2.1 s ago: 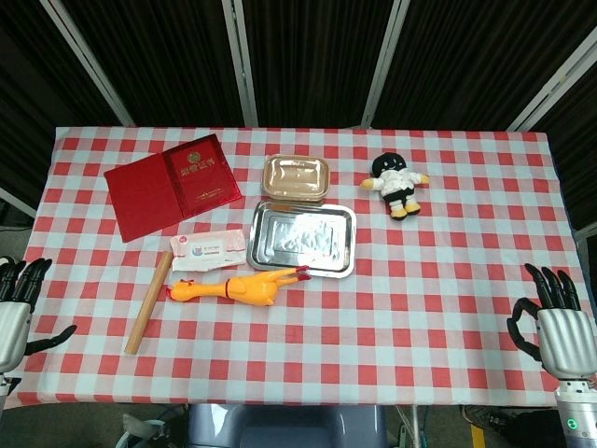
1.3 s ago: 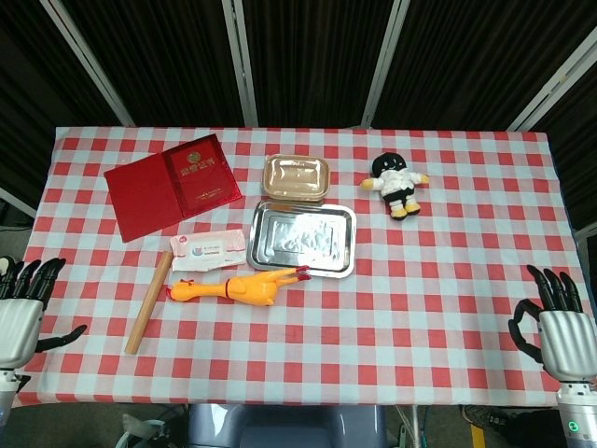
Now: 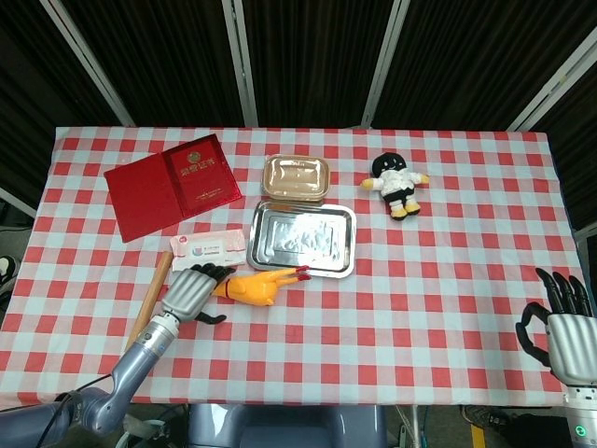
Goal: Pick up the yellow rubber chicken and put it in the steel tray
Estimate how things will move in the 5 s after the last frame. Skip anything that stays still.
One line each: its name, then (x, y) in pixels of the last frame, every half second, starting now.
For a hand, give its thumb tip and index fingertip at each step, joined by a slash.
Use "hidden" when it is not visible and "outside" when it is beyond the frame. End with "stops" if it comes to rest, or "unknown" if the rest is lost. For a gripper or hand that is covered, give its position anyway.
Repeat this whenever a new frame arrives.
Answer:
yellow rubber chicken: (241, 288) (241, 288) (241, 291) (244, 290) (258, 289) (290, 294) (322, 294) (347, 289) (362, 297) (368, 298) (368, 298)
left robot hand: (225, 317)/(234, 270) (231, 307)/(235, 275) (231, 302)/(233, 280) (234, 301)/(237, 279) (247, 299)/(251, 278) (273, 303)/(283, 280) (306, 300)/(318, 280) (333, 297)/(343, 278) (352, 307)/(365, 283) (359, 307)/(372, 284) (359, 307)/(371, 284)
right robot hand: (533, 306)/(537, 270) (534, 307)/(540, 270) (533, 306)/(538, 271) (530, 305)/(535, 269) (518, 302)/(519, 264) (469, 315)/(463, 264) (426, 335)/(412, 271) (406, 338)/(386, 272) (393, 327)/(375, 263) (388, 327)/(369, 264) (387, 323)/(370, 264)

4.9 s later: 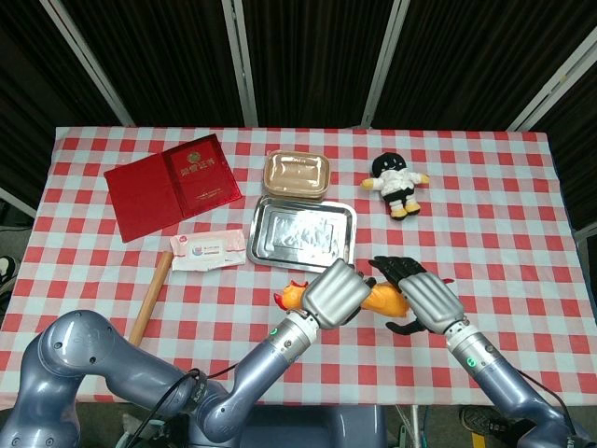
right robot hand: (387, 325)/(369, 261) (386, 319)/(371, 274) (383, 316)/(375, 282) (384, 315)/(376, 284) (385, 313)/(378, 283) (390, 317)/(379, 272) (398, 321)/(382, 253) (404, 314)/(397, 265) (408, 307)/(410, 288) (407, 306)/(405, 279) (406, 312)/(398, 259)

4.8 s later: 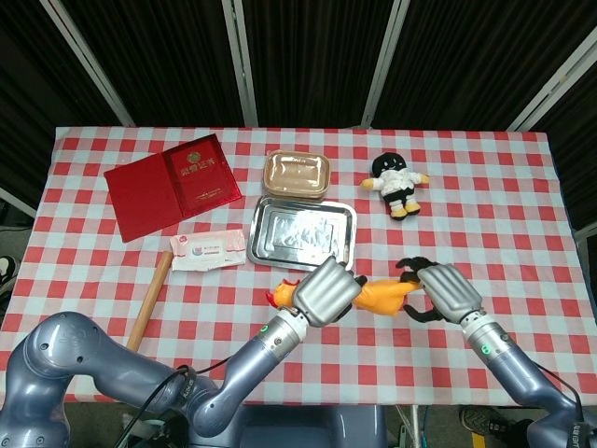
yellow rubber chicken: (361, 296) (363, 292) (367, 293) (370, 294) (369, 294) (365, 294) (356, 292) (327, 277) (293, 252) (282, 237) (293, 240)
left robot hand: (352, 305)/(363, 282) (354, 301)/(365, 279) (358, 305)/(370, 281) (361, 307)/(373, 284) (360, 307)/(372, 284) (356, 306)/(368, 283) (349, 303)/(360, 281) (321, 288)/(330, 265) (287, 261)/(293, 237) (278, 246)/(280, 222) (287, 251)/(291, 217)
right robot hand: (405, 307)/(397, 266) (407, 319)/(398, 249) (406, 315)/(398, 250) (407, 307)/(404, 270) (405, 305)/(405, 276) (408, 313)/(405, 261) (416, 318)/(410, 245) (444, 306)/(441, 237) (464, 299)/(469, 230) (468, 298)/(475, 229) (473, 298)/(482, 229)

